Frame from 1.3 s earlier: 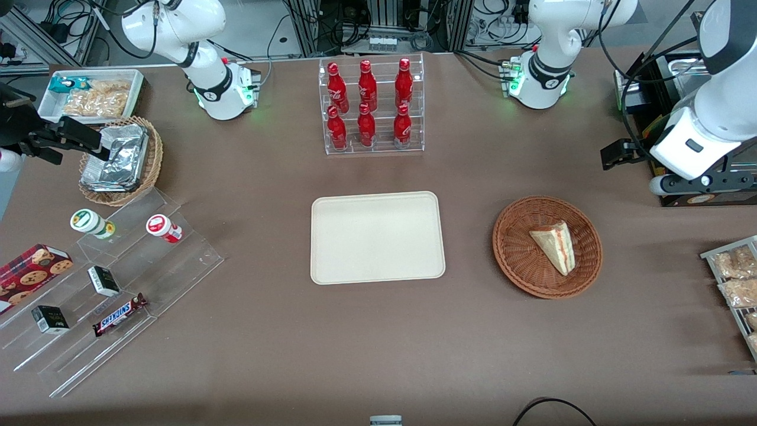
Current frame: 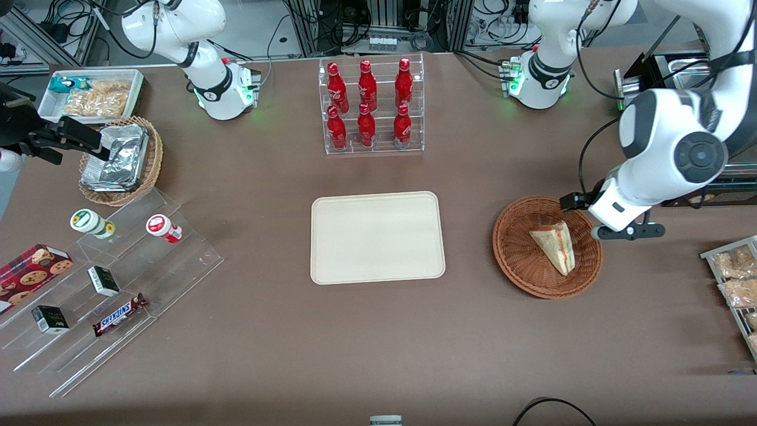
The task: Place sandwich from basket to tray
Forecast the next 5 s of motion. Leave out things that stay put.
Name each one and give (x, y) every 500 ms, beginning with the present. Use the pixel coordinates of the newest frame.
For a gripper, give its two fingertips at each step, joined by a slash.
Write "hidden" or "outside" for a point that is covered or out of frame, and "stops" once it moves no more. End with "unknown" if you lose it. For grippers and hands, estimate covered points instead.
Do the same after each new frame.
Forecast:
wrapped triangular sandwich: (555, 246) (555, 246) (555, 246) (555, 246) (537, 244) (519, 243) (484, 242) (425, 241) (402, 239) (382, 237) (382, 237)
gripper: (566, 208)/(604, 206) (554, 222)/(587, 215) (551, 243)/(575, 224) (546, 247)/(567, 226) (549, 240)/(558, 231) (547, 230)/(552, 226) (482, 227)/(487, 226) (414, 225)/(419, 224) (380, 222)/(385, 221) (371, 228)/(387, 223) (377, 224)/(409, 212)

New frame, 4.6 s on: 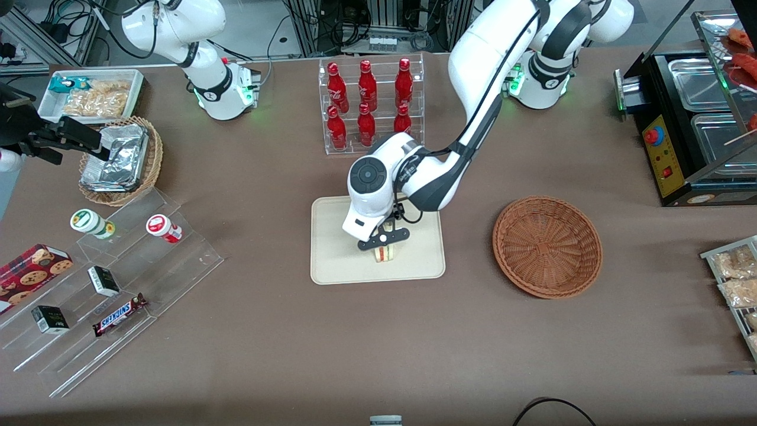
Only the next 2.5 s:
gripper: (368, 229)/(388, 223) (386, 224)/(419, 212) (447, 236)/(480, 222) (507, 230)/(544, 219) (571, 187)/(614, 180) (609, 160)/(654, 160)

